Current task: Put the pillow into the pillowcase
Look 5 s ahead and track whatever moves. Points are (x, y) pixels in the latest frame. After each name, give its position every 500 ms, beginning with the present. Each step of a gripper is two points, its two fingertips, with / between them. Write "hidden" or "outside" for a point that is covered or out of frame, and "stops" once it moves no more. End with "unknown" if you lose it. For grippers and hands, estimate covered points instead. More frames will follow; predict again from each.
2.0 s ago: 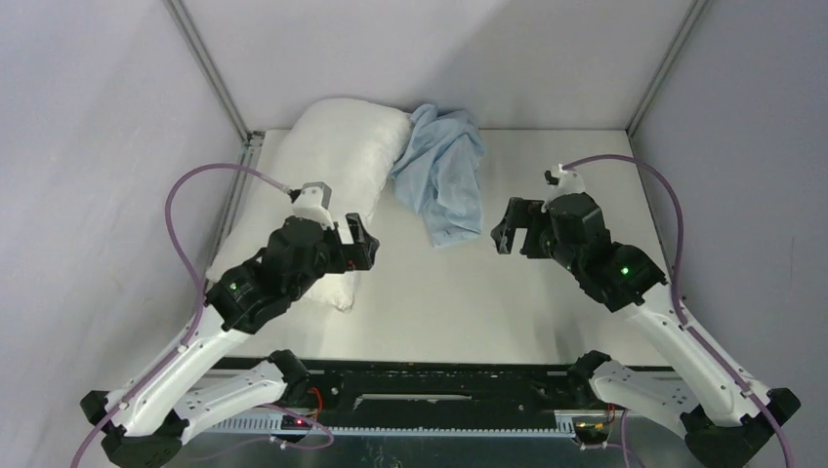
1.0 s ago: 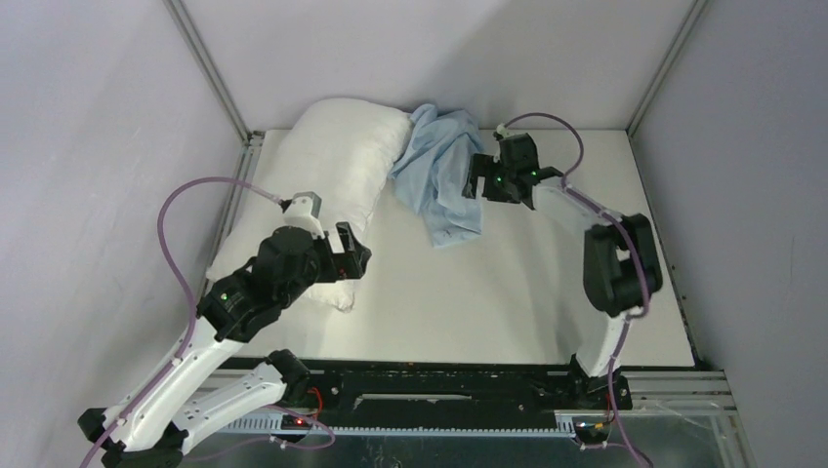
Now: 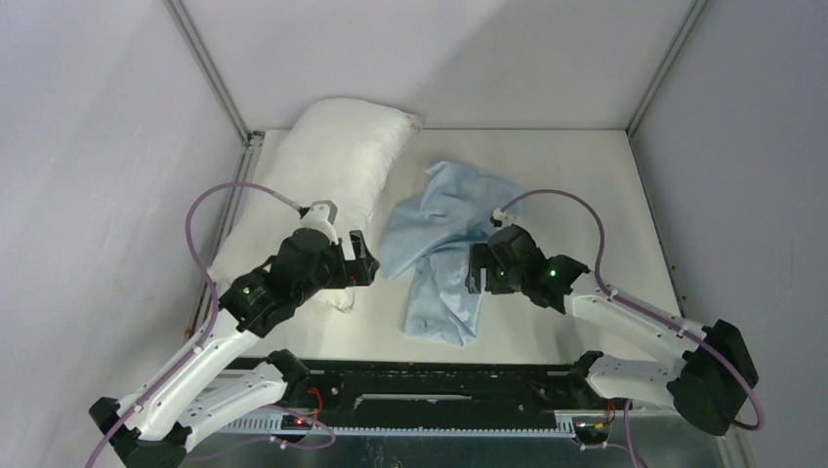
light blue pillowcase: (449, 246) (450, 246) (454, 246) (455, 248) (468, 244) (493, 248) (487, 259) (486, 282) stops
robot's left gripper: (340, 263)/(376, 262) (314, 269)/(349, 260) (312, 274)/(347, 265) (348, 276)/(380, 271) (391, 295)/(421, 294) (424, 304)/(424, 304) (367, 280)/(367, 280) (363, 309)/(363, 309) (363, 309)/(363, 309) stops
robot's right gripper: (466, 282)/(497, 280) (399, 259)/(433, 241) (398, 264)/(419, 254) (423, 230)/(423, 230) (529, 175)/(529, 175) (630, 222)/(630, 222) (649, 213)/(649, 213) (588, 214)/(625, 234) (517, 205)/(544, 210) stops

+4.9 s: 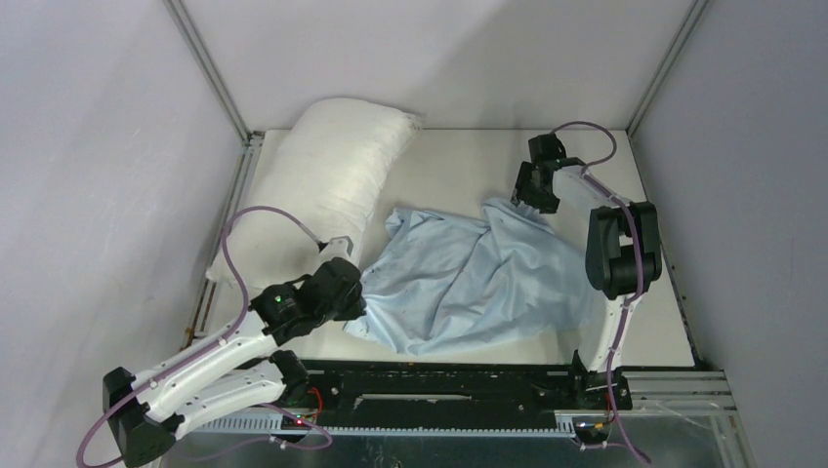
light blue pillowcase: (486, 281) (498, 257) (489, 246) (490, 244) (492, 243) (487, 244) (510, 247) (531, 263) (539, 273) stops
robot's left gripper: (364, 302)/(364, 302) (358, 306)/(358, 306) (379, 303)/(379, 303) (397, 295)/(397, 295) (394, 293)/(394, 293) (386, 299)/(386, 299) (390, 299)/(390, 299) (416, 319)/(416, 319) (382, 300)/(409, 303) (324, 256)/(357, 249) (278, 256)/(315, 241)
robot's right gripper: (519, 204)/(541, 210) (552, 131)/(552, 131) (548, 162)/(577, 172) (593, 243)/(618, 264) (605, 244)/(624, 265) (603, 241)/(608, 246) (656, 228)/(656, 228) (680, 266)/(683, 271) (570, 216)/(605, 236) (410, 243)/(436, 242) (400, 238)/(425, 238)

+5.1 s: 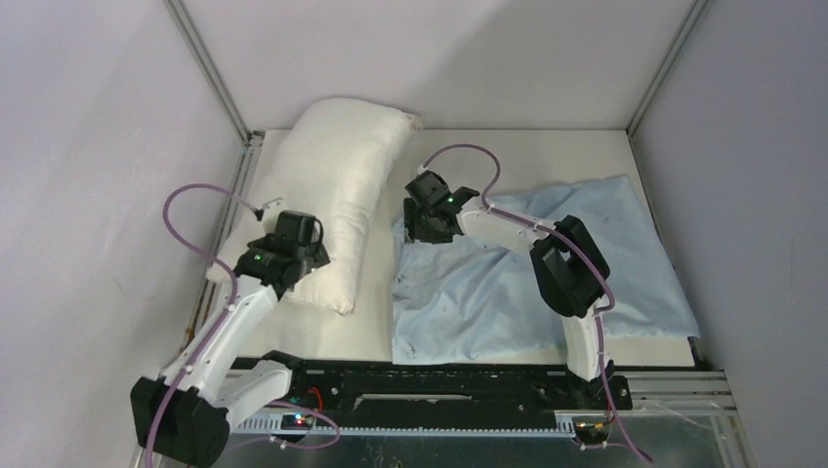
white pillow: (317, 204) (327, 209) (337, 213) (336, 223) (318, 235) (304, 216) (296, 206) (298, 209) (298, 208) (297, 213) (300, 218)
robot's left gripper: (279, 271)/(313, 256) (356, 245)/(356, 245) (344, 254)/(344, 254) (342, 277)/(342, 277) (363, 276)/(363, 276) (333, 245)/(333, 245) (321, 240)/(331, 234) (273, 263)/(308, 245) (294, 271)/(294, 271) (355, 272)/(355, 272) (333, 238)/(373, 236)
robot's right gripper: (408, 241)/(431, 241) (419, 247)/(436, 247) (400, 235)/(419, 235) (354, 181)/(379, 182) (314, 204)/(337, 199) (351, 180)/(376, 177) (410, 262)/(432, 260) (400, 270)/(421, 265) (394, 293)/(411, 288) (397, 265)/(414, 261) (402, 271)/(422, 265)

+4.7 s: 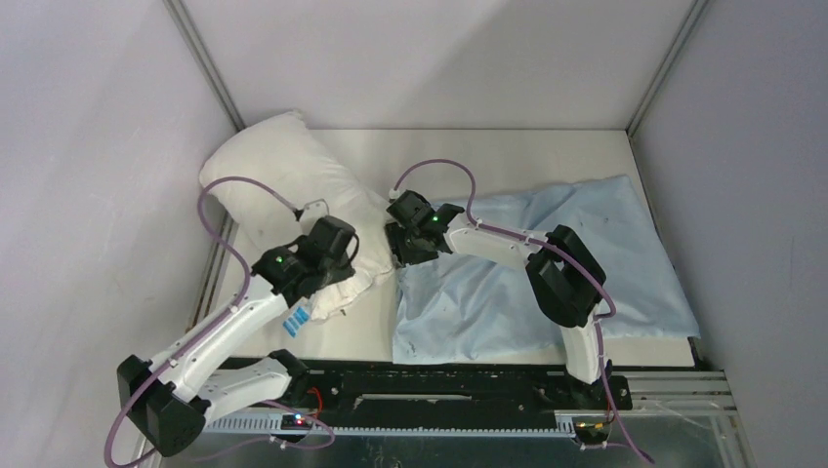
white pillow: (296, 215) (303, 221) (304, 222) (297, 216) (292, 211) (303, 225) (315, 237) (323, 234) (329, 221) stops
robot's left gripper: (336, 268)/(346, 265) (351, 232)/(390, 241) (359, 247)/(373, 254) (328, 223)/(328, 223) (323, 224)/(323, 224) (338, 248)/(338, 248) (371, 271)/(371, 271) (392, 268)/(392, 268) (426, 228)/(426, 228) (407, 219)/(430, 217) (367, 285)/(399, 289)
robot's right gripper: (397, 267)/(415, 261) (413, 257)/(436, 253) (448, 248)/(473, 249) (401, 267)/(425, 262) (390, 287)/(407, 282) (424, 268)/(424, 268) (439, 255)/(439, 255) (418, 263)/(418, 263) (412, 285)/(412, 285) (422, 281)/(433, 277) (428, 308)/(444, 301)

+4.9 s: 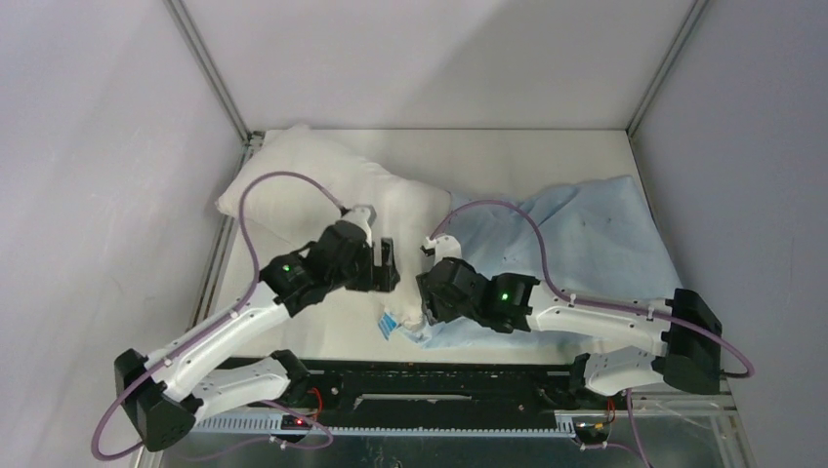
white pillow: (334, 217) (334, 217) (344, 218) (348, 219) (348, 219) (350, 240) (352, 273) stops
light blue pillowcase: (547, 269) (550, 268) (562, 267) (567, 266) (568, 266) (569, 268) (572, 271) (574, 271) (574, 269) (569, 268) (553, 259)
robot's left gripper: (365, 273)/(397, 276) (397, 293)/(412, 295) (433, 268)/(433, 268) (443, 288)/(449, 288) (376, 242)/(412, 239) (380, 228)/(380, 228) (391, 272)/(391, 272) (369, 254)/(404, 255) (389, 230)/(424, 235) (415, 237)/(415, 237) (418, 233)/(418, 233)
robot's right gripper: (424, 307)/(442, 299) (436, 312)/(437, 312) (436, 310)/(436, 310) (439, 288)/(443, 287) (457, 269)/(480, 265) (454, 242)/(482, 241) (449, 242)/(476, 239) (454, 209)/(485, 206) (448, 209)/(472, 205) (455, 199)/(456, 199) (405, 188)/(405, 188)

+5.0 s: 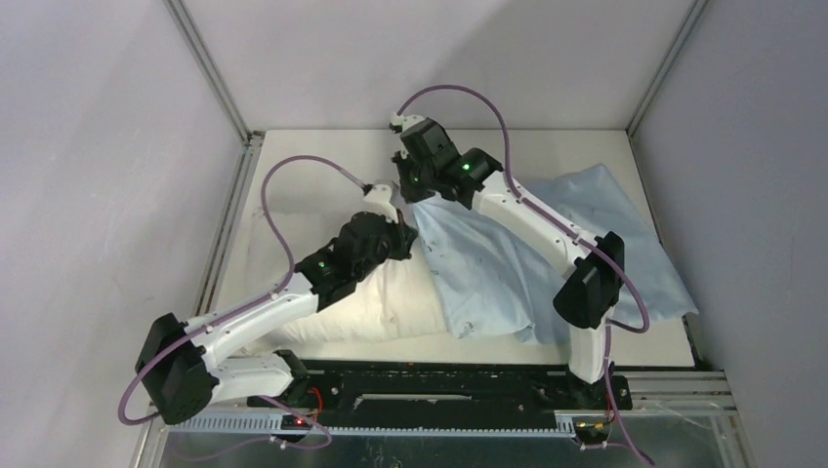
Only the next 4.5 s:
white pillow: (358, 274) (348, 271) (339, 269) (344, 265) (350, 261) (351, 260) (352, 259) (358, 257) (359, 259) (352, 258)
light blue pillowcase: (551, 257) (544, 243) (538, 231) (544, 231) (550, 230) (550, 231) (550, 231) (549, 238) (544, 257) (531, 246)
robot's left gripper: (414, 230)/(414, 230) (392, 208)/(397, 207) (335, 233)/(372, 227) (370, 261)/(370, 261) (387, 240)/(387, 240) (390, 241)/(390, 241) (390, 241)/(390, 241) (388, 239)/(388, 239) (401, 231)/(401, 231) (392, 211)/(424, 216)
robot's right gripper: (404, 192)/(404, 192) (407, 202)/(434, 194) (432, 269)/(462, 256) (438, 258)/(438, 257) (411, 271)/(425, 263) (446, 307)/(482, 293) (447, 314)/(478, 306) (463, 296)/(463, 296) (418, 234)/(418, 234) (419, 214)/(419, 214)

